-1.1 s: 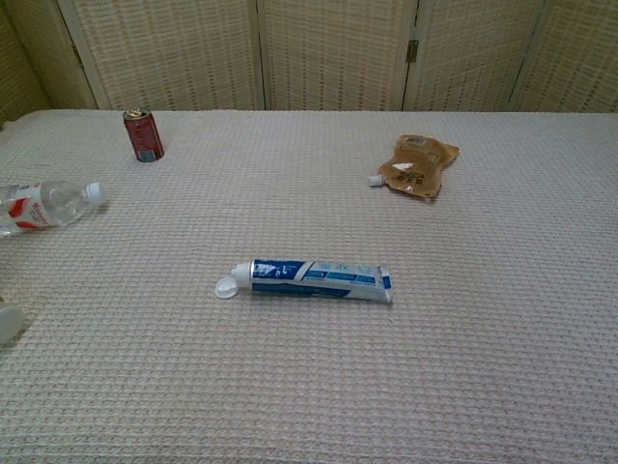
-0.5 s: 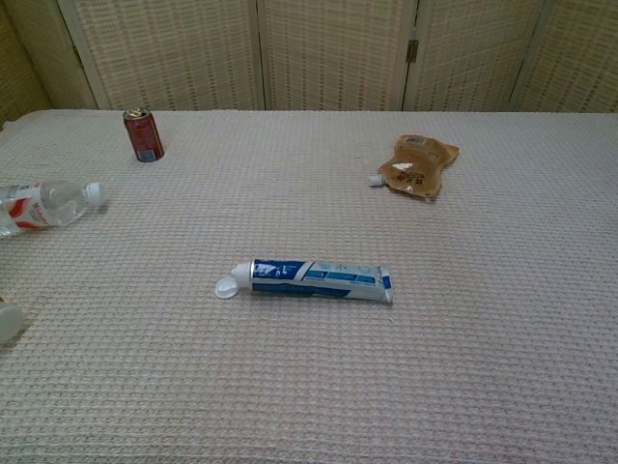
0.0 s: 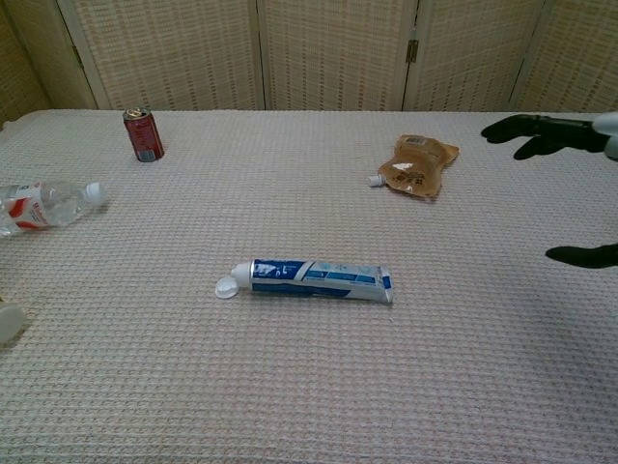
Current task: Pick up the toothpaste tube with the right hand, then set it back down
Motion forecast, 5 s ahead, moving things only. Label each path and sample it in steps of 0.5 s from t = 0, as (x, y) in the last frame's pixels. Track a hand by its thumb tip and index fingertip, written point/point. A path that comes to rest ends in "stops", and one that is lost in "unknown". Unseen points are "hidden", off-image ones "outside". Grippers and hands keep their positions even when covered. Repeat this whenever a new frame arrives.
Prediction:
blue and white toothpaste tube: (309, 279) (309, 279) (309, 279) (308, 280) (306, 270) (302, 239) (289, 198) (272, 210) (267, 227) (270, 245) (249, 243)
left robot hand: outside outside outside outside outside outside (53, 173)/(91, 15) (138, 180)/(184, 15) (169, 189)/(221, 26) (164, 187)/(217, 26) (150, 122)/(215, 19)
right robot hand: (547, 253)/(483, 133) (379, 273)/(337, 199) (324, 290)/(297, 244) (306, 292)/(290, 260) (301, 280)/(291, 250) (296, 248)/(290, 213) (286, 208)/(284, 165) (272, 222)/(268, 174) (266, 237)/(262, 188) (270, 255)/(262, 207) (252, 259)/(245, 209)

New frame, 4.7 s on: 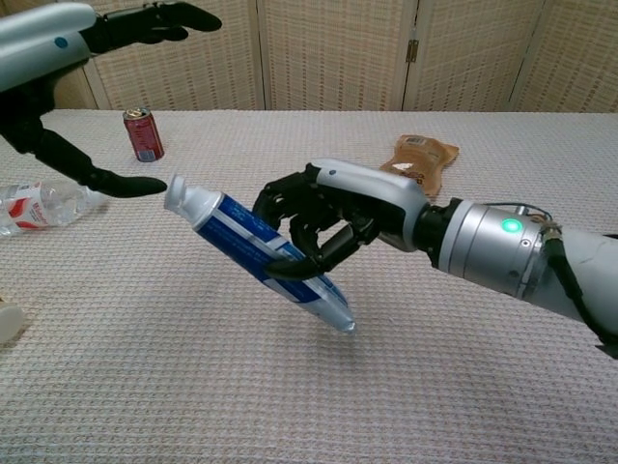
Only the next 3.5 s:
blue and white toothpaste tube: (263, 254) (237, 233) (205, 219) (183, 212) (174, 212) (192, 222) (280, 262) (289, 289)
left robot hand: (165, 187)/(220, 24) (136, 65)/(211, 14) (136, 0)/(221, 13) (159, 22)/(244, 37) (177, 50)/(256, 59) (158, 49)/(238, 59) (67, 12)/(153, 28) (50, 35)/(125, 40)
right robot hand: (266, 269)/(256, 219) (241, 250)/(236, 199) (209, 238)/(209, 185) (184, 232)/(188, 180) (172, 231)/(177, 181) (191, 241)/(192, 192) (279, 270)/(265, 232) (298, 264)/(262, 198)

